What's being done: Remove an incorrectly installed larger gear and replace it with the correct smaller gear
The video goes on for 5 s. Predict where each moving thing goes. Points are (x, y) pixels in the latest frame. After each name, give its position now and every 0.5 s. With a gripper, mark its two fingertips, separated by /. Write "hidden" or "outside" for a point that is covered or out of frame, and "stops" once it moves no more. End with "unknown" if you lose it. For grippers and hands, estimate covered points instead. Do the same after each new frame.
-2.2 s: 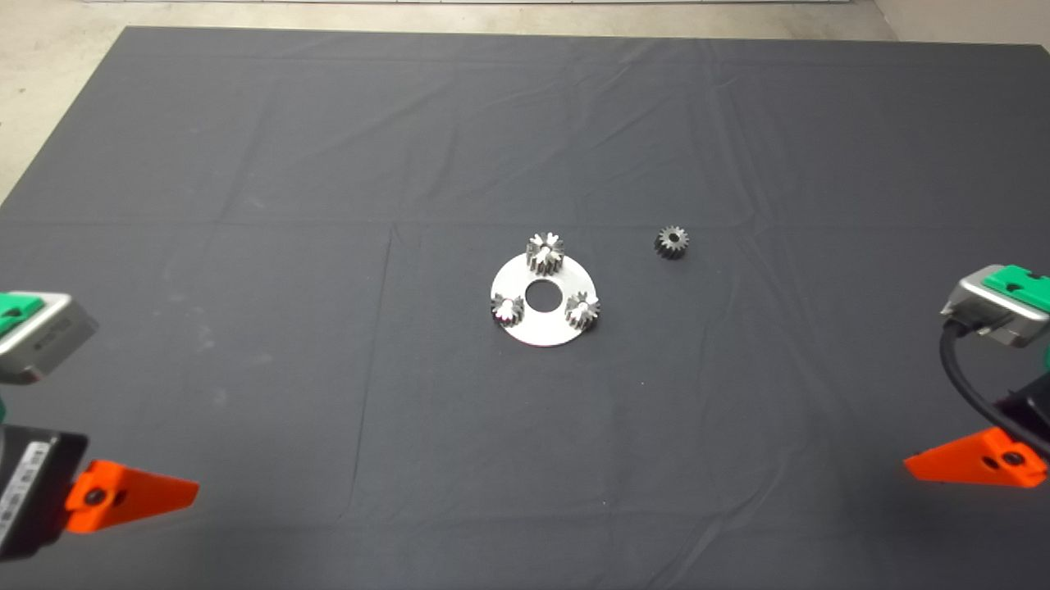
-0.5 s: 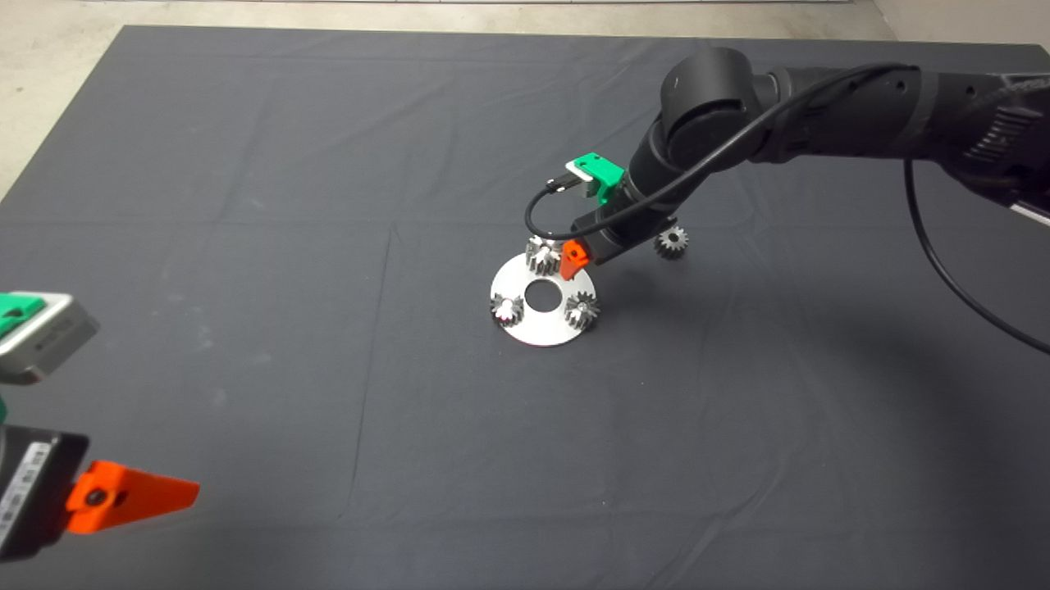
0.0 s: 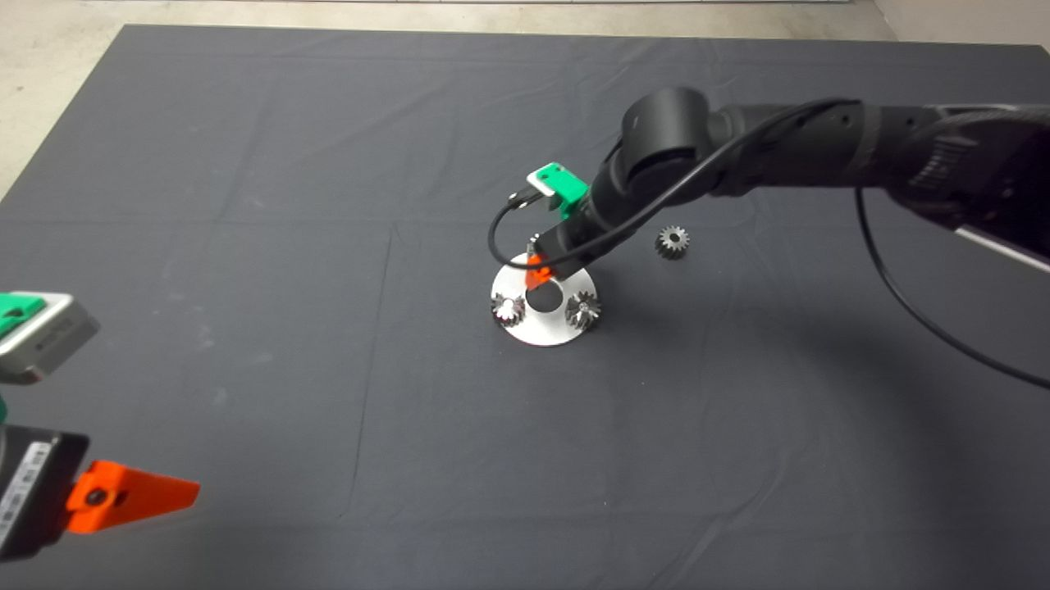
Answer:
robot's right gripper: (537, 277)/(590, 245) (530, 275)/(582, 241) (528, 267)/(581, 234) (531, 268)/(583, 237) (525, 271)/(572, 245) (524, 264)/(567, 241) (524, 259)/(563, 239) (524, 263)/(558, 246) (528, 260)/(557, 247) stops

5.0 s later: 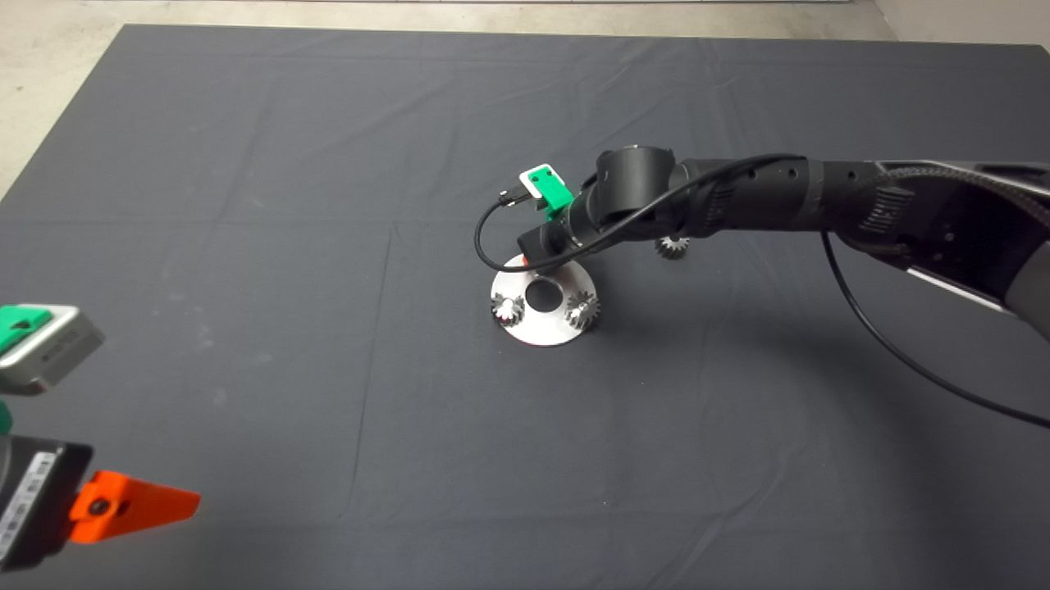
larger silver gear: (545, 252) (546, 219) hidden (694, 329) (703, 347) (712, 367) stops
robot's left gripper: (75, 485)/(197, 497) (76, 486)/(198, 497) (77, 486)/(199, 498) (79, 493)/(200, 504) (77, 496)/(199, 507) (77, 498)/(199, 508) (77, 498)/(199, 508) (77, 498)/(199, 509) (78, 503)/(200, 514) stops
robot's right gripper: (530, 256)/(558, 243) (530, 217)/(559, 202) (619, 240)/(650, 224) (682, 330)/(712, 314) (696, 357)/(726, 342) (708, 350)/(740, 334) (715, 321)/(755, 306) (694, 280)/(742, 266) (690, 252)/(750, 244) (675, 236)/(740, 231) (662, 236)/(726, 231)

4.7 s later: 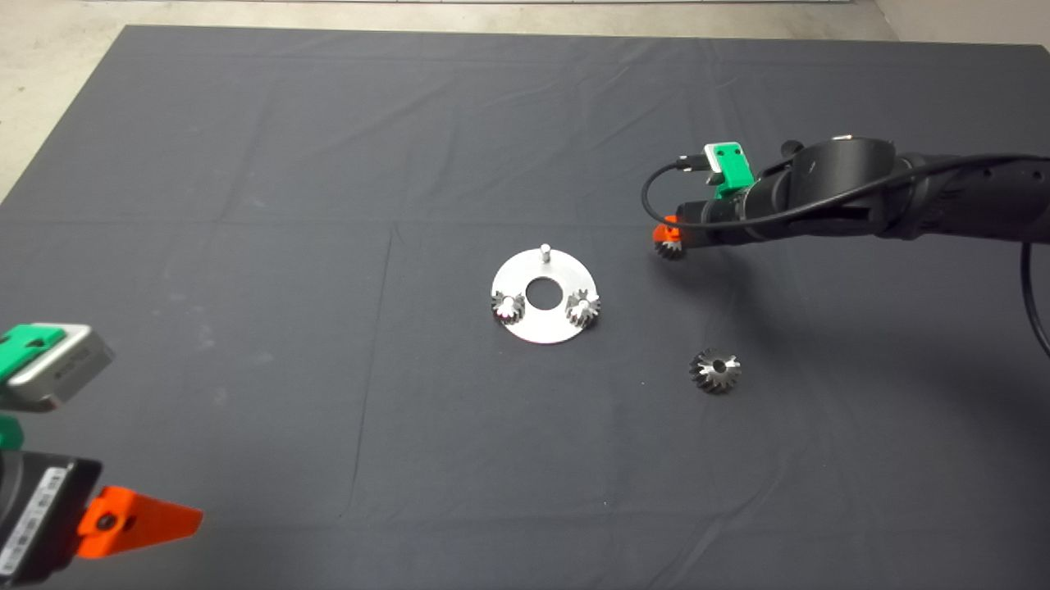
robot's right gripper: (663, 233)/(728, 228) (659, 248)/(721, 242) (656, 241)/(714, 236) (655, 238)/(706, 233) (654, 236)/(700, 232) (654, 235)/(694, 231) (657, 242)/(690, 239) (658, 242)/(686, 240) (660, 246)/(684, 244) (643, 252)/(667, 249) (601, 231)/(625, 226)

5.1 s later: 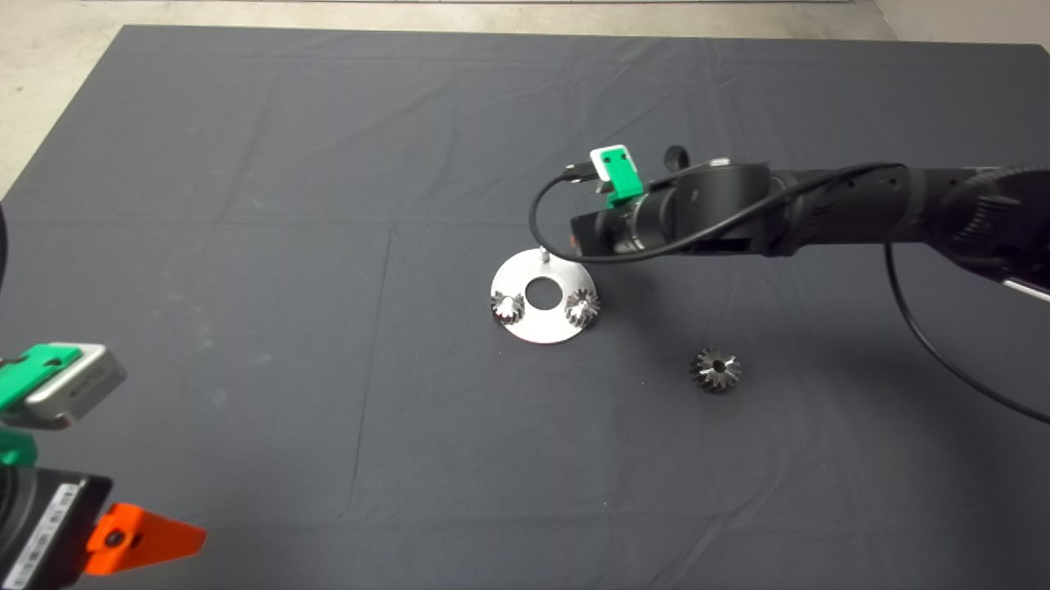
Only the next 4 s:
robot's right gripper: (580, 237)/(605, 232) (555, 245)/(580, 238) (548, 242)/(573, 236) (537, 242)/(562, 236) (537, 243)/(562, 237) (534, 246)/(559, 240) stops

